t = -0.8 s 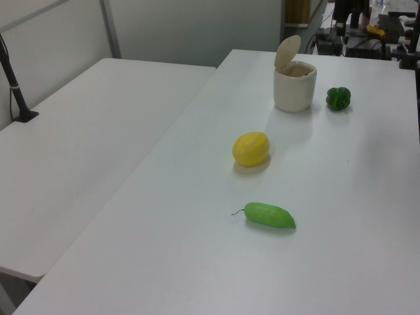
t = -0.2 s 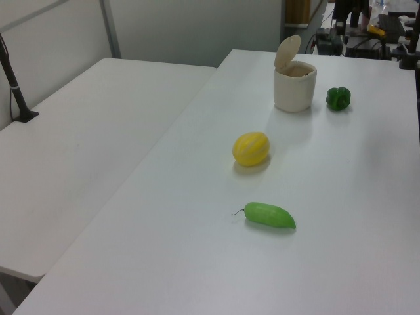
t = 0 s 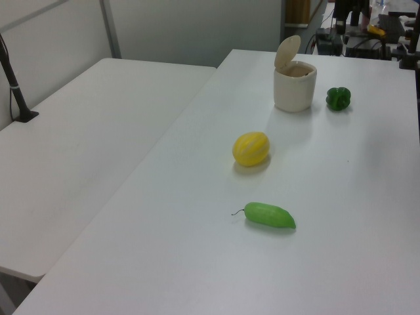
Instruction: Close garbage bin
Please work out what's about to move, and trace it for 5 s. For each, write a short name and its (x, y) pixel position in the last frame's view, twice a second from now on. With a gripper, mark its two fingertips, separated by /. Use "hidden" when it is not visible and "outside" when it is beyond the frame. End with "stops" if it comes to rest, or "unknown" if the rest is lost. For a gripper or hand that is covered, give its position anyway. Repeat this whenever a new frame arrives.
gripper: (355, 26)/(342, 34) (344, 28)/(336, 31) (318, 24)/(317, 24) (298, 21)/(297, 21) (289, 32)/(288, 32) (292, 44)/(292, 44) (305, 69)/(304, 69) (306, 72)/(306, 72) (305, 56)/(305, 56) (321, 52)/(319, 53) (342, 51)/(331, 61)

